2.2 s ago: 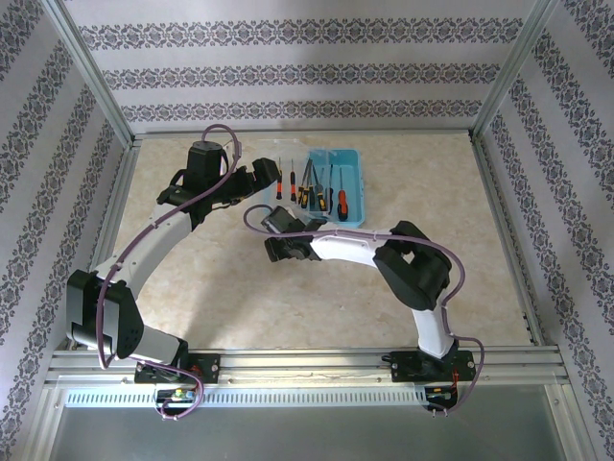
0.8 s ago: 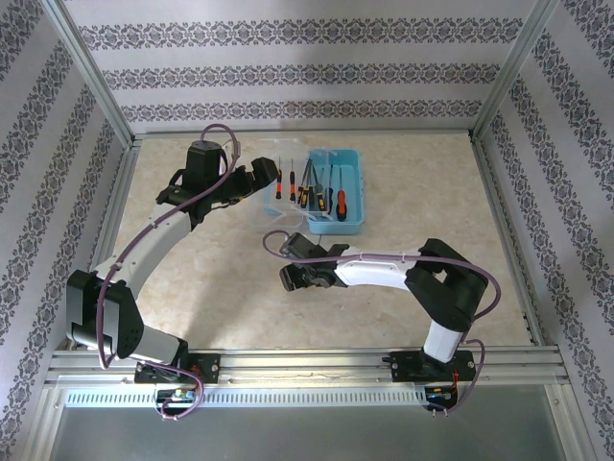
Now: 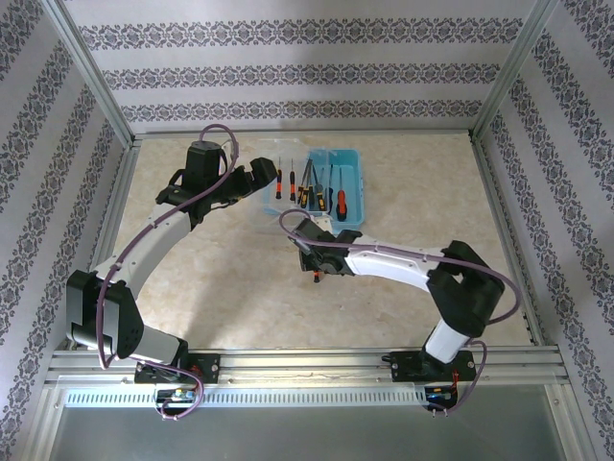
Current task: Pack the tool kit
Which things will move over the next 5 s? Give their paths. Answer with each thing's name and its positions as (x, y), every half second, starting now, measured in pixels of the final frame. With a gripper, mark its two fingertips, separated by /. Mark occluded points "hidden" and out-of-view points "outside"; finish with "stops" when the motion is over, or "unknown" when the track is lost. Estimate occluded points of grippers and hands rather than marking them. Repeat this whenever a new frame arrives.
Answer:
small orange and black screwdriver: (318, 261) (318, 261) (320, 262) (333, 264) (330, 243) (304, 191) (282, 179) (285, 176) (285, 176) stops
robot's left gripper: (250, 186)/(274, 172) (228, 183)/(253, 166) (229, 184)/(253, 166) (230, 184)/(254, 167) (234, 182)/(257, 165) (248, 188)/(270, 171) (248, 188)/(270, 171) (247, 188)/(269, 170) (246, 187)/(268, 170) (246, 187)/(268, 170) (220, 181)/(236, 165)
robot's right gripper: (309, 257)/(326, 255) (311, 264)/(322, 263) (318, 263)/(321, 263) (330, 267)/(334, 267) (327, 242)/(331, 242) (298, 187)/(302, 187) (280, 178)/(284, 178) (283, 175)/(287, 176) (282, 175)/(288, 176) (282, 174)/(289, 176) (335, 171)/(346, 173)

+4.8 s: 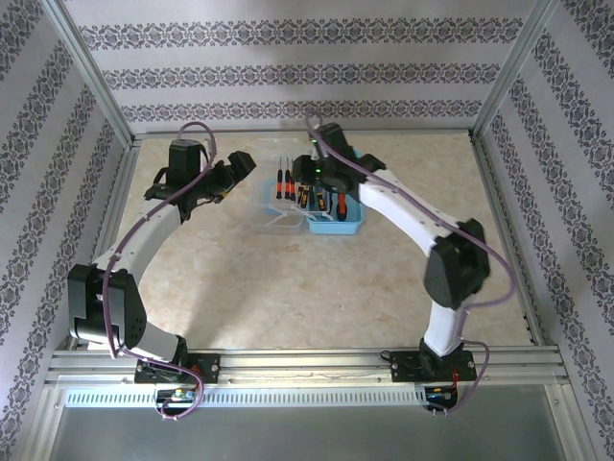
small orange and black screwdriver: (287, 181) (287, 181) (287, 181) (287, 181) (287, 181) (287, 181) (284, 179) (283, 178) (290, 180) (303, 183) (309, 192)
blue toolbox with clear lid: (310, 190) (310, 190) (310, 190) (310, 190) (310, 190) (310, 190) (302, 188) (291, 187) (291, 189) (298, 192) (302, 199)
robot's left gripper: (234, 183)/(253, 165) (214, 182)/(230, 170) (226, 197)/(238, 189) (241, 204)/(249, 199) (243, 208)/(250, 205) (249, 211)/(251, 210) (243, 207)/(243, 207) (232, 196)/(232, 196) (241, 180)/(241, 180) (261, 178)/(261, 178) (293, 187)/(301, 190)
robot's right gripper: (298, 170)/(307, 171) (368, 204)/(378, 208) (362, 210)/(368, 214) (360, 212)/(365, 215) (359, 211)/(363, 213) (359, 212)/(363, 214) (372, 210)/(377, 214) (350, 218)/(355, 221) (336, 223)/(342, 226) stops

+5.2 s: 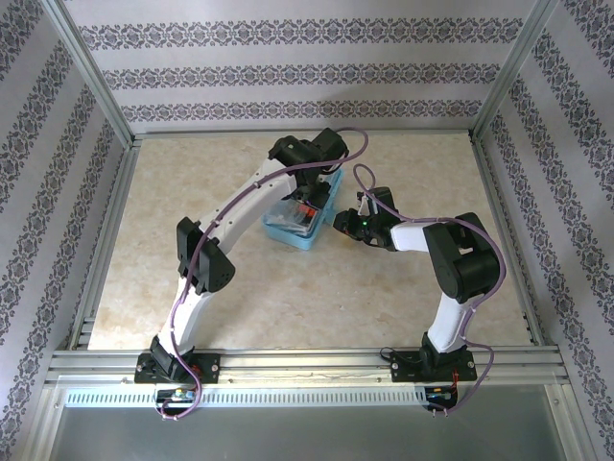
small orange and black screwdriver: (311, 196) (307, 197) (305, 198) (305, 198) (299, 197) (292, 195) stops
blue toolbox with clear lid: (302, 202) (301, 202) (300, 202) (300, 202) (294, 201) (287, 200) stops
robot's left gripper: (304, 198)/(313, 202) (307, 198)/(320, 203) (269, 165)/(295, 174) (272, 183)/(298, 193) (271, 188)/(291, 196) (256, 189)/(276, 193) (254, 188)/(273, 191) stops
robot's right gripper: (334, 223)/(339, 226) (334, 223)/(339, 226) (338, 219)/(344, 223) (339, 219)/(345, 223) (338, 218)/(344, 222) (330, 211)/(336, 216) (319, 208)/(323, 215) (314, 205)/(318, 214) (314, 204)/(317, 213) (318, 206)/(321, 213) (322, 202)/(324, 209)

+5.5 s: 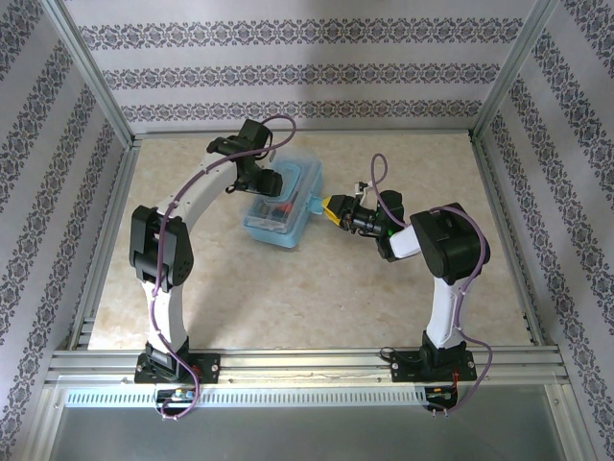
robot's right gripper: (322, 202)/(324, 209) (315, 197)/(317, 203) (318, 200)/(320, 206) (319, 204)/(321, 210) (318, 202)/(319, 208) (317, 201)/(318, 206) (316, 201)/(318, 206) (319, 200)/(320, 205) (316, 197)/(317, 202) (312, 197)/(313, 201) (319, 198)/(320, 202)

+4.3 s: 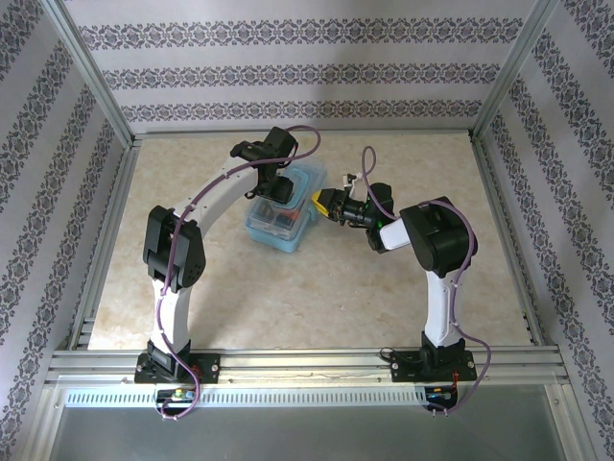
small orange and black screwdriver: (294, 198) (294, 198) (294, 198) (294, 198) (294, 198) (294, 198) (294, 198) (294, 198) (314, 201) stops
blue toolbox with clear lid: (287, 203) (287, 203) (287, 203) (287, 203) (287, 203) (287, 203) (287, 203) (287, 203) (308, 206) stops
robot's left gripper: (262, 192)/(281, 198) (262, 192)/(281, 198) (263, 192)/(281, 198) (263, 192)/(281, 198) (263, 192)/(281, 198) (263, 192)/(281, 198) (264, 192)/(281, 198) (269, 192)/(284, 198) (301, 201)/(315, 206) (304, 199)/(326, 206) (266, 201)/(301, 212)
robot's right gripper: (312, 197)/(313, 201) (313, 198)/(314, 202) (326, 197)/(327, 201) (327, 202)/(328, 206) (324, 211)/(325, 214) (317, 209)/(319, 213) (315, 209)/(317, 213) (362, 201)/(363, 206) (378, 196)/(383, 201) (387, 199)/(395, 205) (376, 199)/(406, 205)

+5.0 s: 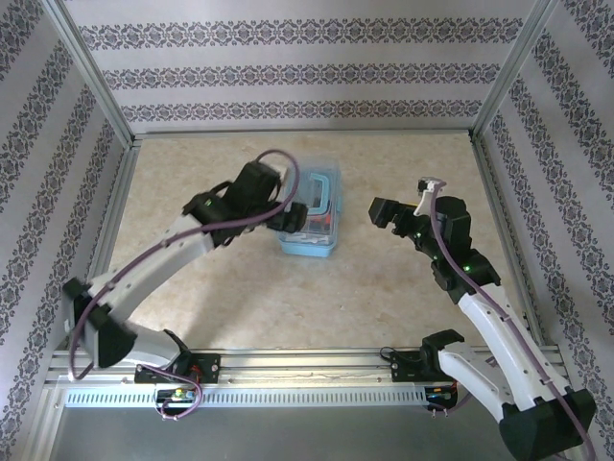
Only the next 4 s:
robot's left gripper: (265, 202)/(300, 213) (221, 217)/(259, 224) (200, 223)/(237, 230) (181, 225)/(215, 226) (177, 212)/(211, 211) stops
robot's right gripper: (376, 200)/(406, 206) (377, 222)/(410, 226) (386, 226)/(422, 224) (376, 241)/(410, 229) (377, 236)/(411, 224) (377, 238)/(410, 226) (381, 228)/(413, 220) (404, 208)/(437, 211) (405, 208)/(438, 211)

